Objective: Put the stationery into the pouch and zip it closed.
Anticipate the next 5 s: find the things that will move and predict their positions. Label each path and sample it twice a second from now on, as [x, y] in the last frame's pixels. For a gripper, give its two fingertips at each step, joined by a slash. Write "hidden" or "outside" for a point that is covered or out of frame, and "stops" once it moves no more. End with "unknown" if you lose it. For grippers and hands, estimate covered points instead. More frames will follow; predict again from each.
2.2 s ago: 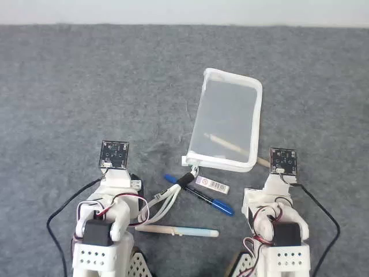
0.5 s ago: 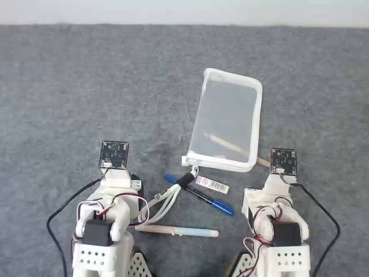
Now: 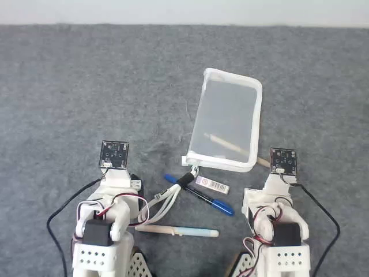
left gripper: [127, 175]/[132, 174] [127, 175]/[132, 174] [127, 175]/[132, 174] [125, 175]/[129, 174] [112, 177]/[116, 176] [109, 177]/[113, 176] stops
right gripper: [258, 190]/[263, 190] [258, 190]/[263, 190] [257, 191]/[262, 191] [253, 187]/[257, 187] [255, 166]/[259, 164] [240, 164]/[244, 161] [220, 166]/[225, 163] [201, 169]/[208, 166] [187, 174]/[203, 168] [178, 180]/[199, 173] [178, 182]/[196, 175]

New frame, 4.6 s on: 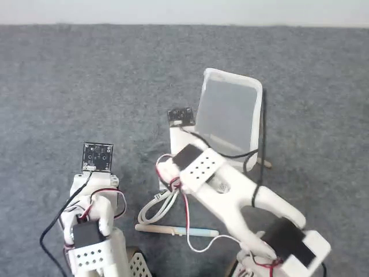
white mesh zipper pouch: [225, 119] [225, 119] [226, 119] [225, 117] [223, 113] [223, 111] [222, 112] [222, 112] [225, 112] stops
left gripper: [108, 177]/[112, 176] [108, 177]/[112, 176] [108, 177]/[112, 176] [108, 177]/[112, 176] [102, 175]/[116, 170] [89, 167]/[123, 155] [104, 151]/[143, 148] [111, 143]/[153, 144] [123, 141]/[166, 146] [135, 138]/[179, 147] [143, 136]/[187, 146]
right gripper: [176, 182]/[198, 175] [179, 182]/[195, 175] [183, 181]/[194, 175] [186, 177]/[195, 173] [189, 169]/[198, 165] [194, 156]/[204, 154] [195, 160]/[204, 158] [196, 160]/[205, 159] [200, 157]/[210, 155] [202, 156]/[212, 154] [201, 160]/[211, 157]

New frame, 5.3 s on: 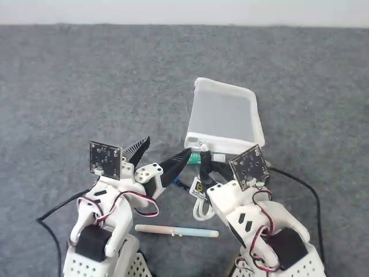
white mesh zipper pouch: [224, 117] [225, 118] [224, 120] [223, 123] [222, 125] [208, 125] [183, 119] [172, 115] stops
left gripper: [149, 136]/[191, 148] [153, 137]/[193, 148] [154, 138]/[192, 149] [154, 138]/[191, 149] [157, 138]/[190, 151] [154, 137]/[167, 144] [134, 132]/[138, 135] [126, 130]/[130, 132] stops
right gripper: [201, 164]/[210, 162] [201, 165]/[212, 163] [199, 168]/[209, 166] [196, 172]/[206, 169] [194, 175]/[203, 172] [192, 178]/[201, 173] [196, 175]/[202, 171] [189, 174]/[200, 167] [174, 177]/[193, 164] [170, 179]/[189, 159] [162, 182]/[179, 163]

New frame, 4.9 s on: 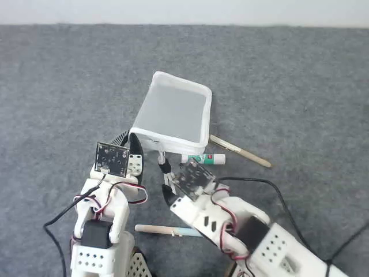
white mesh zipper pouch: [172, 114] [172, 114] [172, 114] [173, 114] [173, 113] [172, 111] [167, 111] [167, 111] [170, 113] [173, 115] [177, 123]
left gripper: [128, 130]/[133, 132] [128, 130]/[133, 132] [128, 130]/[133, 132] [128, 130]/[133, 132] [129, 130]/[133, 133] [130, 130]/[134, 132] [123, 129]/[127, 131] [123, 129]/[127, 131] [126, 131]/[135, 134] [129, 132]/[143, 137] [131, 133]/[148, 138]
right gripper: [163, 184]/[180, 164] [158, 174]/[176, 159] [153, 167]/[172, 156] [162, 166]/[172, 161] [179, 164]/[188, 158] [195, 154]/[205, 148] [208, 148]/[220, 142] [208, 148]/[220, 142] [207, 153]/[218, 147] [205, 158]/[216, 153] [203, 169]/[214, 160]

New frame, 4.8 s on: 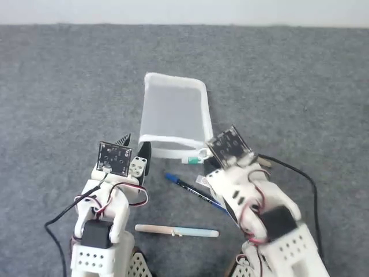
white mesh zipper pouch: [175, 117] [179, 133] [180, 134] [177, 137] [174, 139] [171, 141] [162, 145] [149, 142] [122, 117] [115, 119] [117, 121]
left gripper: [131, 133]/[148, 138] [131, 133]/[148, 136] [139, 138]/[145, 141] [135, 140]/[140, 142] [132, 141]/[136, 143] [128, 143]/[132, 145] [124, 134]/[128, 137] [113, 123]/[118, 125] [83, 105]/[87, 106] [69, 108]/[73, 109] [72, 110]/[76, 111]
right gripper: [205, 161]/[214, 156] [200, 180]/[212, 165] [201, 180]/[212, 164] [208, 168]/[217, 157] [216, 157]/[222, 150] [223, 145]/[227, 143] [226, 144]/[230, 141] [228, 143]/[232, 140] [228, 142]/[232, 139] [226, 140]/[233, 137] [223, 146]/[236, 137]

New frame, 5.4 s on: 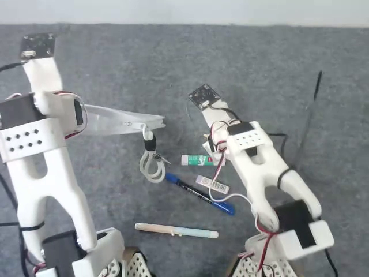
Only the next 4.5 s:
white mesh zipper pouch: [117, 120] [117, 121] [119, 120] [121, 122] [121, 122] [121, 122] [121, 122] [122, 121] [124, 120] [127, 119]
beige pen: [238, 150] [238, 150] [228, 154] [231, 155] [228, 150] [224, 143] [202, 135] [172, 119] [168, 116] [164, 113]
left gripper: [73, 109]/[77, 110] [73, 110]/[77, 111] [76, 110]/[81, 111] [79, 111]/[83, 112] [79, 111]/[84, 112] [79, 111]/[84, 112] [79, 111]/[84, 112] [80, 110]/[84, 111] [83, 110]/[88, 111] [86, 109]/[91, 110]
right gripper: [221, 151]/[235, 138] [222, 151]/[235, 141] [222, 151]/[228, 146] [223, 148]/[230, 144] [220, 142]/[227, 138] [216, 134]/[224, 130] [191, 125]/[201, 119] [159, 108]/[170, 102] [157, 109]/[168, 103] [156, 111]/[167, 104]

